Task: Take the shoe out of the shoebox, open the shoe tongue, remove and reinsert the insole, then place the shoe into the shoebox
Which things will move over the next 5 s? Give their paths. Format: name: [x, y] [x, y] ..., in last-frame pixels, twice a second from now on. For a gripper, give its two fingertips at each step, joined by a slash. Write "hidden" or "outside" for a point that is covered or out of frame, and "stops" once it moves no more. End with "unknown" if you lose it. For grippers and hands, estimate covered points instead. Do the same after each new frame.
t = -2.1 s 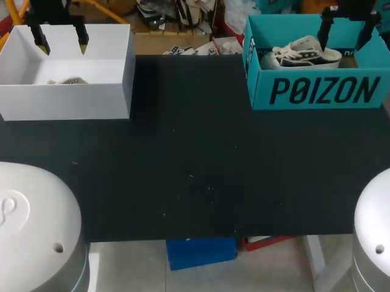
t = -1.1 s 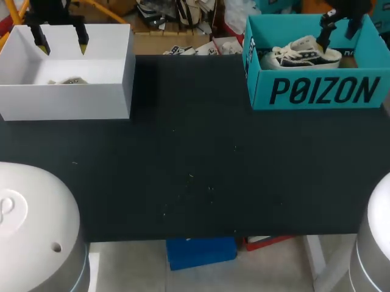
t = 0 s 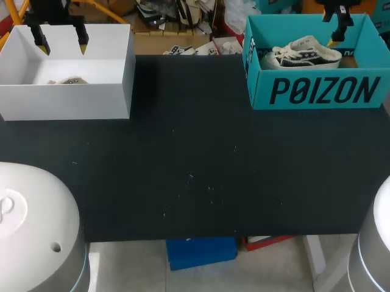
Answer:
black and white canvas sneaker: [301, 57] [301, 57] [301, 57] [301, 57] [301, 57] [301, 57] [301, 57] [303, 55] [308, 45] [304, 29] [299, 13]
robot's right gripper: [330, 46]/[326, 24] [320, 43]/[316, 24] [312, 46]/[309, 37] [316, 53]/[313, 43] [312, 58]/[310, 50] [308, 68]/[306, 60] [307, 72]/[305, 66] [308, 65]/[308, 65] [315, 52]/[315, 51] [327, 33]/[327, 33] [320, 12]/[320, 11]

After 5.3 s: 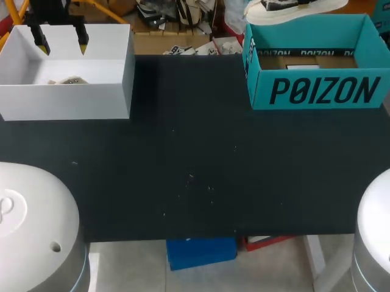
black and white canvas sneaker: [297, 3] [254, 18] [207, 53] [192, 84] [182, 113] [176, 134] [175, 142] [174, 148] stops
robot's right gripper: [301, 7]/[301, 6] [258, 26]/[258, 26] [210, 62]/[210, 62] [184, 105]/[184, 104] [178, 135]/[179, 134] [179, 147]/[179, 147] [177, 160]/[177, 159] [173, 165]/[175, 150] [172, 140]/[173, 113] [187, 130]/[185, 104] [190, 130]/[188, 104]

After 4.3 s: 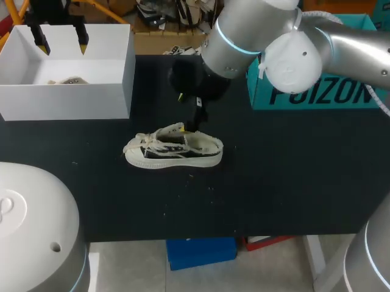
robot's right gripper: [180, 132]/[180, 105] [190, 130]/[187, 103] [191, 127]/[193, 101] [208, 140]/[208, 114] [221, 144]/[219, 119] [218, 153]/[218, 129] [216, 155]/[217, 131] [206, 161]/[207, 137] [206, 163]/[207, 139] stops

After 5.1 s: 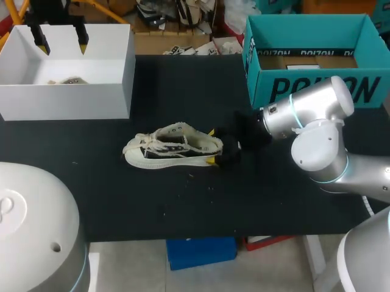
robot's left gripper: [50, 52]/[81, 52] [50, 52]/[81, 52] [53, 60]/[82, 67] [80, 83]/[98, 100] [88, 93]/[88, 99] [121, 105]/[121, 105] [142, 115]/[142, 115] [147, 115]/[147, 115] [152, 119]/[152, 119] [166, 129]/[166, 129] [175, 137]/[175, 137]

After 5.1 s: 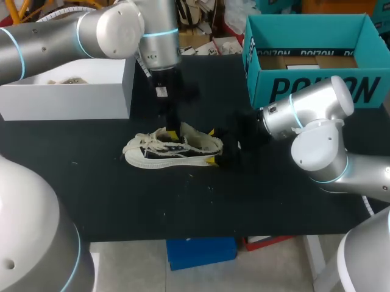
robot's left gripper: [176, 139]/[176, 139] [179, 149]/[179, 149] [181, 155]/[181, 155] [180, 157]/[180, 157] [181, 160]/[181, 160] [181, 159]/[181, 159] [181, 160]/[181, 160] [181, 160]/[181, 160] [182, 159]/[180, 162] stops

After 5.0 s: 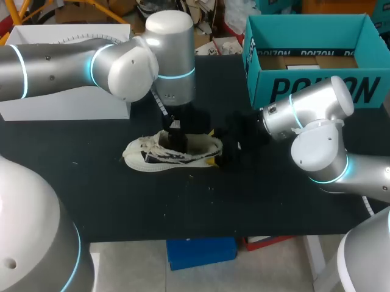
robot's left gripper: [183, 157]/[181, 164] [182, 158]/[180, 166] [179, 155]/[177, 162] [174, 149]/[173, 156] [175, 157]/[175, 157] [177, 155]/[177, 155] [183, 146]/[183, 146] [182, 142]/[182, 142] [187, 145]/[187, 145] [190, 145]/[189, 146] [187, 137]/[187, 139]

